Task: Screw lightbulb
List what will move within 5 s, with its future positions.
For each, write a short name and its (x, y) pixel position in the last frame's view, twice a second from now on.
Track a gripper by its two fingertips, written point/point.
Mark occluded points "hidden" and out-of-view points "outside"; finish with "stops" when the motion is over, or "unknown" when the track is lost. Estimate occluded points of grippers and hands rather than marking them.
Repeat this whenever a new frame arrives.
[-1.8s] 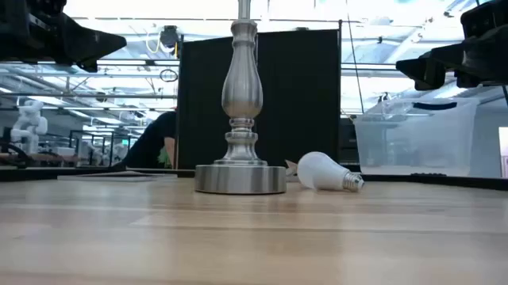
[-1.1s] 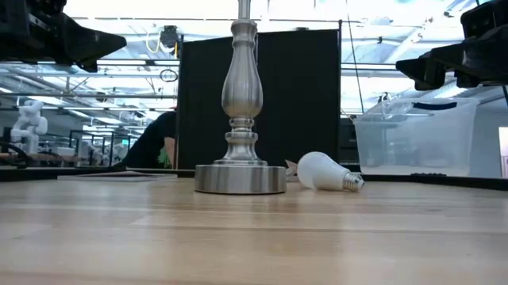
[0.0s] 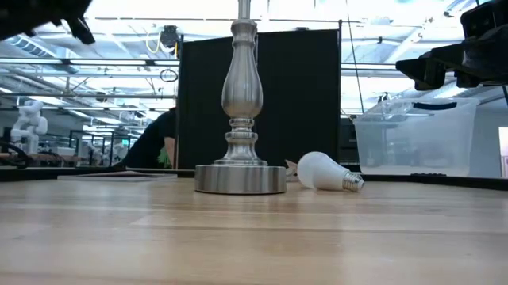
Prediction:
left gripper: (94, 0)/(89, 6) (121, 1)/(125, 5) (176, 0)/(173, 3) (213, 12)/(213, 21) (239, 37)/(240, 51) (256, 51)/(252, 61) (261, 53)/(256, 59) stops
right gripper: (396, 64)/(396, 67) (396, 64)/(396, 67) (396, 64)/(396, 67) (396, 64)/(396, 67) (396, 64)/(396, 67) (396, 64)/(396, 67) (391, 57)/(391, 61) (377, 41)/(377, 44) (363, 24)/(363, 27) (345, 12)/(346, 15) (322, 5)/(323, 7)

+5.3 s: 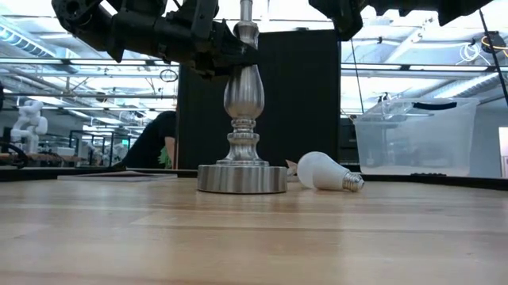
white lightbulb: (328, 172) (328, 172) (328, 172) (328, 172) (331, 172) (328, 158) (314, 79) hidden hidden hidden hidden
right gripper: (308, 1)/(310, 3) (305, 28)/(305, 31) (316, 109)/(319, 113) (304, 156)/(314, 156) (308, 180)/(324, 173) (306, 164)/(322, 158) (296, 75)/(316, 74) outside outside outside outside

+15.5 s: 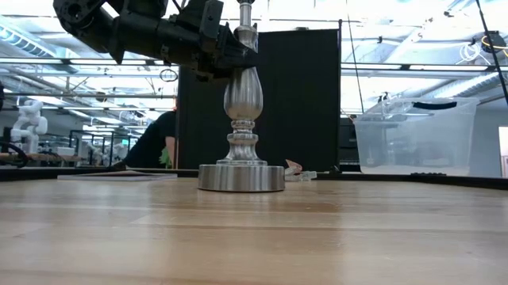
brushed metal lamp: (243, 98) (243, 98) (244, 98) (245, 98) (248, 97) (281, 98) (287, 98) stops
left gripper: (263, 59)/(255, 63) (263, 59)/(255, 63) (262, 59)/(256, 63) (262, 59)/(256, 63) (265, 59)/(260, 63) (298, 58)/(290, 62) (305, 56)/(298, 62) (307, 56)/(300, 62) stops

